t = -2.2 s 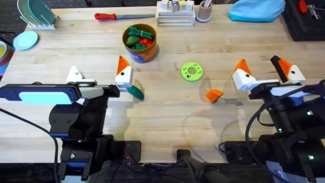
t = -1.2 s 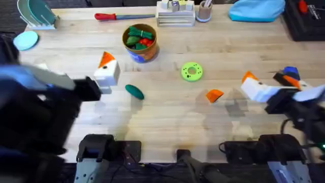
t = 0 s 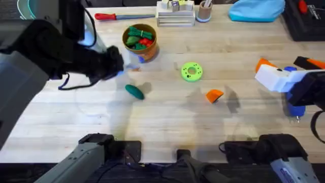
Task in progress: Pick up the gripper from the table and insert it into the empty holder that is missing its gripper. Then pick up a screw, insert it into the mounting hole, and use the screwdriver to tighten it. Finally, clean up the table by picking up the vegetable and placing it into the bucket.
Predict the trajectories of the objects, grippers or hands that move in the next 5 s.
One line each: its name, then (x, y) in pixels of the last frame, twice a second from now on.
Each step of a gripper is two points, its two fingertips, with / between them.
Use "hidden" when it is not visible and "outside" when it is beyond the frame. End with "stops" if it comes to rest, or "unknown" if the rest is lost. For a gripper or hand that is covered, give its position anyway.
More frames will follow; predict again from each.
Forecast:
left gripper: (102, 47)/(139, 69) (116, 27)/(158, 39) (130, 7)/(176, 9) (123, 23)/(173, 33) (111, 48)/(165, 70) (118, 56)/(166, 76) (125, 64)/(167, 82) stops
right gripper: (262, 58)/(296, 59) (261, 59)/(296, 59) (261, 59)/(295, 59) (261, 59)/(295, 59) (261, 59)/(295, 59) (261, 59)/(295, 59) (261, 59)/(295, 59) (261, 59)/(295, 59) (237, 81)/(266, 74) (214, 101)/(237, 87) (209, 106)/(226, 89)

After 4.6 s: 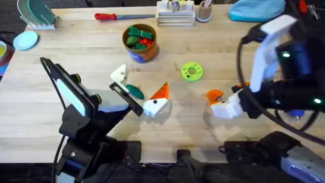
orange gripper finger: (214, 96) (214, 96) (213, 96) (213, 97) (211, 96) (190, 73) (171, 60) (160, 68) (149, 77) (145, 77) (146, 76)
left gripper: (125, 64)/(167, 82) (125, 64)/(167, 82) (125, 64)/(167, 82) (125, 64)/(167, 82) (125, 64)/(167, 82) (128, 65)/(169, 85) (132, 66)/(171, 89) (135, 68)/(173, 93) (138, 70)/(175, 98) (134, 68)/(173, 92) (136, 68)/(174, 94)
right gripper: (210, 104)/(232, 89) (208, 106)/(224, 89) (208, 105)/(223, 89) (208, 104)/(217, 93) (208, 100)/(212, 94) (187, 73)/(191, 74) (170, 57)/(173, 63) (163, 64)/(167, 71) (156, 72)/(161, 79) (153, 73)/(157, 81) (155, 72)/(159, 81)

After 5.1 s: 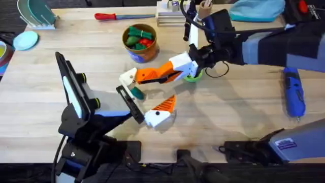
orange gripper finger: (147, 75) (147, 78) (146, 80) (143, 79) (141, 78) (142, 79) (145, 80) stops
left gripper: (136, 68)/(175, 95) (140, 70)/(177, 100) (143, 71)/(178, 102) (152, 72)/(177, 100) (154, 71)/(175, 97) (157, 72)/(176, 97) (160, 76)/(177, 100) (161, 78)/(178, 102) stops
right gripper: (155, 72)/(159, 81) (154, 73)/(158, 82) (153, 74)/(157, 83) (147, 72)/(151, 81) (143, 71)/(148, 79) (141, 71)/(148, 79) (142, 70)/(152, 79) (146, 56)/(157, 65) (162, 50)/(177, 53) (178, 69)/(193, 64) (184, 77)/(195, 71)

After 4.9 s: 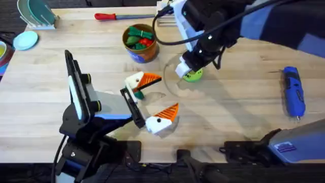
small black screw: (188, 76) hidden hidden hidden (188, 61) (161, 59) (141, 72) (139, 73) (137, 80) stops
right gripper: (184, 77)/(196, 71) (185, 77)/(194, 72) (186, 77)/(192, 74) (187, 77)/(190, 75) (186, 63)/(190, 62) (160, 58)/(163, 58) (140, 69)/(143, 70) (138, 71)/(141, 72) (136, 78)/(139, 79) stops

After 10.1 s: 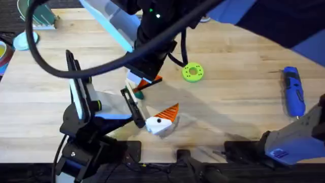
orange gripper finger: (148, 81) (147, 81) (147, 81) (148, 81) (148, 81) (148, 81) (156, 93) stops
small black screw: hidden hidden hidden (138, 80) (138, 80) (138, 80) (145, 94) stops
left gripper: (162, 79)/(179, 103) (162, 79)/(179, 103) (162, 78)/(178, 103) (162, 79)/(178, 103) (162, 79)/(178, 103) (162, 79)/(178, 103) (169, 89)/(170, 91) stops
right gripper: (137, 80)/(140, 81) (137, 80)/(140, 81) (134, 88)/(143, 74) (140, 79)/(152, 56) (174, 89)/(190, 65) (215, 105)/(236, 82) (216, 109)/(236, 85) (200, 98)/(221, 77) (212, 80)/(232, 66) (252, 62)/(269, 52) (294, 72)/(308, 65)

